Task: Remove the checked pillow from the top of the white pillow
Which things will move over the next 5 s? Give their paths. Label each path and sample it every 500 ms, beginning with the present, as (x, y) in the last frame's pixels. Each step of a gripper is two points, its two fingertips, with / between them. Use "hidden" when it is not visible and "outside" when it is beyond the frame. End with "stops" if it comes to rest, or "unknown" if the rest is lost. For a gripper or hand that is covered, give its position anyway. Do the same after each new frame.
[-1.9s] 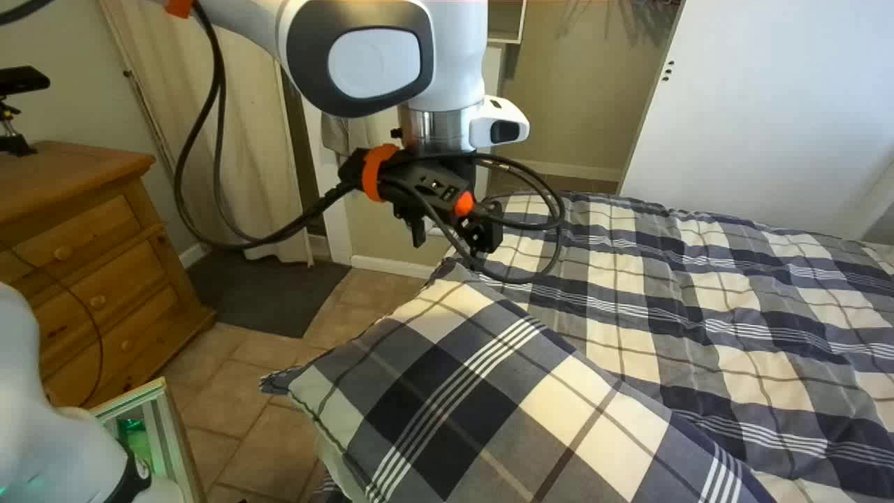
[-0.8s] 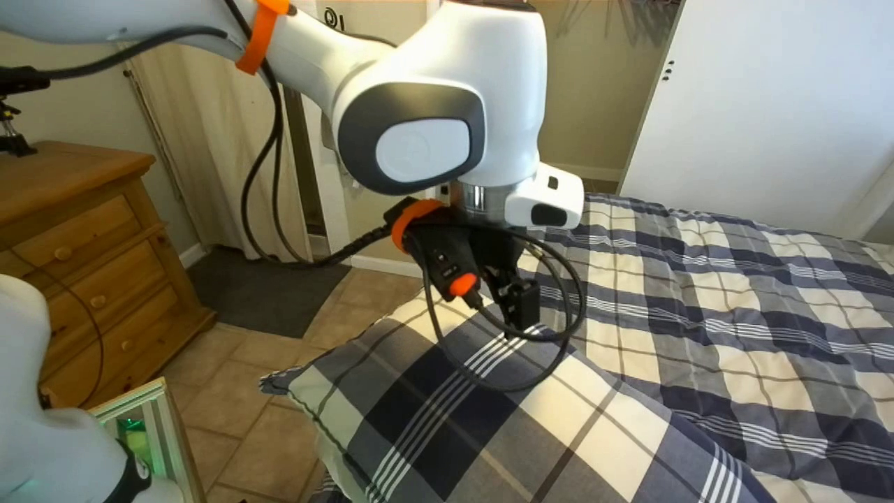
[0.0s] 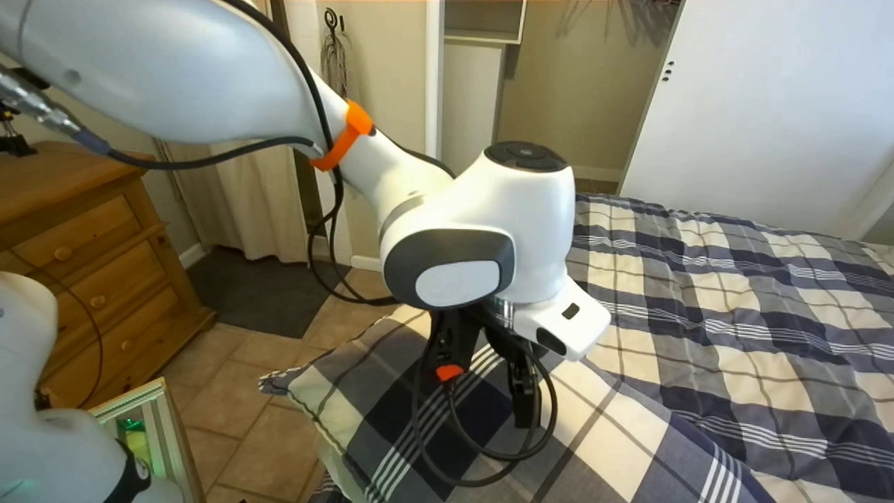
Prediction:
checked pillow: (528, 433) (528, 433) (528, 434) (528, 436) (529, 435) (535, 427) (547, 416) (578, 396) (614, 374) (612, 371) (622, 368)
gripper: (525, 424)/(516, 368) (524, 435)/(519, 380) (524, 427)/(522, 390) (526, 410)/(526, 404) (528, 403)/(528, 402) (535, 374)/(535, 373) (543, 345)/(543, 344) (562, 307)/(562, 306) (592, 259)/(592, 257) (596, 255)/(595, 254) (590, 268)/(590, 267)

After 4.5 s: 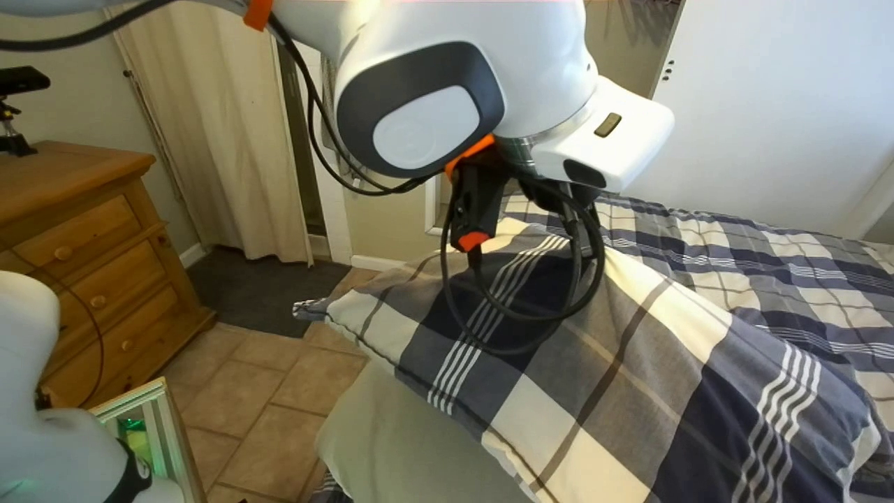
checked pillow: (612, 372) (621, 368) (631, 364) (638, 360) (669, 344) (684, 328) (657, 316) (666, 309) (677, 312) (701, 319) (677, 310)
gripper: (596, 255)/(595, 254) (590, 265)/(590, 264) (602, 287)/(602, 286) (627, 246)/(627, 245) (655, 227)/(655, 226) (662, 213)/(661, 212) (655, 210)/(655, 210) (669, 211)/(668, 211) (687, 211)/(687, 211) (680, 207)/(679, 206) (669, 209)/(668, 208)

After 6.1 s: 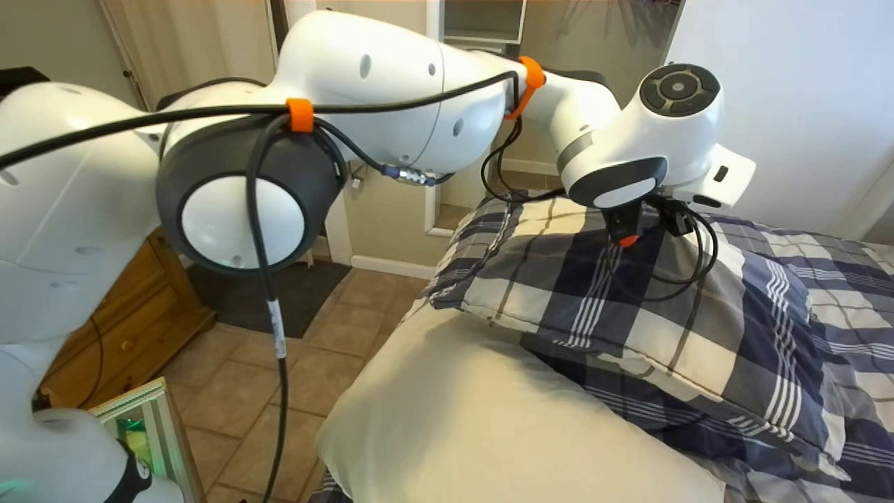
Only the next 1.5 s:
checked pillow: (657, 312) (649, 325) (641, 338) (634, 348)
gripper: (667, 223)/(667, 222) (673, 213)/(664, 197) (663, 211)/(639, 177) (647, 209)/(611, 176)

